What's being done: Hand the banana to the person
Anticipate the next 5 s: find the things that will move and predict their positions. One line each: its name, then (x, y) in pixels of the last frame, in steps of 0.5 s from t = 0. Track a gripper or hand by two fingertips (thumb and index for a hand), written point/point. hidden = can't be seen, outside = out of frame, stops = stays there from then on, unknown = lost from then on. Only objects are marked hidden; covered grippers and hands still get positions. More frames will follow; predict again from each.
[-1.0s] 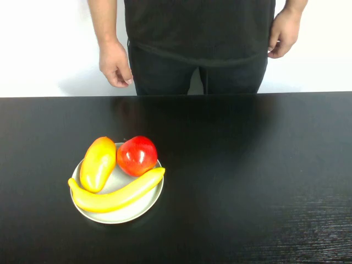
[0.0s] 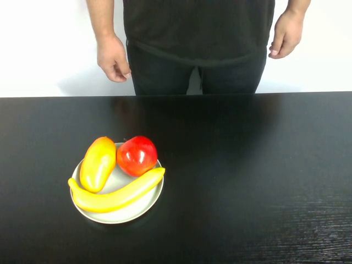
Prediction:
yellow banana: (116, 198) (116, 198) (116, 198) (116, 198) (116, 198) (116, 198) (116, 198) (116, 198) (116, 198) (119, 154) (129, 107)
hand on the left: (128, 76)/(124, 80) (127, 75)/(123, 79) (127, 74)/(123, 78) (127, 74)/(123, 78) (127, 74)/(122, 79) (127, 75)/(122, 79) (127, 73)/(122, 78) (128, 74)/(123, 78) (129, 75)/(125, 78) (138, 102)/(154, 110) (144, 129)/(179, 142)
hand on the right: (273, 54)/(270, 56) (271, 53)/(269, 56) (269, 52)/(268, 55) (268, 51)/(268, 55) (269, 51)/(268, 55) (270, 51)/(269, 55) (269, 52)/(268, 56) (269, 51)/(268, 55) (269, 51)/(268, 55) (276, 41)/(275, 46) (283, 31)/(282, 37)
robot's left gripper: outside outside outside outside (95, 171)/(95, 171) (117, 197)/(118, 199) (115, 186)/(121, 210) (121, 189)/(127, 213) (124, 197)/(127, 210) (109, 176)/(113, 192) (135, 85)/(140, 104)

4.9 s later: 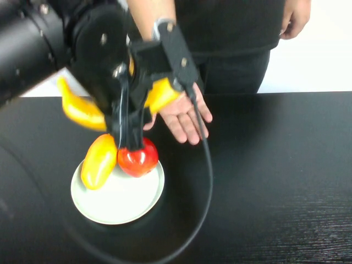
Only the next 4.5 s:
yellow banana: (121, 111) (161, 92) (165, 107) (170, 108) (167, 104) (164, 104) (161, 106) (162, 107) (160, 105) (157, 104)
hand on the left: (146, 129)/(182, 141) (136, 131)/(165, 145) (135, 127)/(162, 141) (135, 127)/(166, 131) (140, 129)/(169, 113) (138, 128)/(166, 114) (134, 129)/(163, 116) (136, 129)/(167, 116) (135, 129)/(166, 114) (133, 128)/(163, 113)
hand on the right: (282, 32)/(282, 37) (286, 30)/(285, 35) (290, 31)/(286, 34) (293, 31)/(286, 35) (294, 32)/(285, 37) (296, 32)/(286, 37) (295, 34)/(286, 39) (293, 34)/(287, 38) (291, 35)/(286, 40) (289, 35)/(283, 39)
robot's left gripper: (129, 105)/(134, 124) (166, 88)/(170, 105) (169, 98)/(174, 119) (162, 67)/(172, 107) (90, 90)/(91, 91) (20, 173)/(20, 173) (38, 184)/(38, 184) outside outside outside

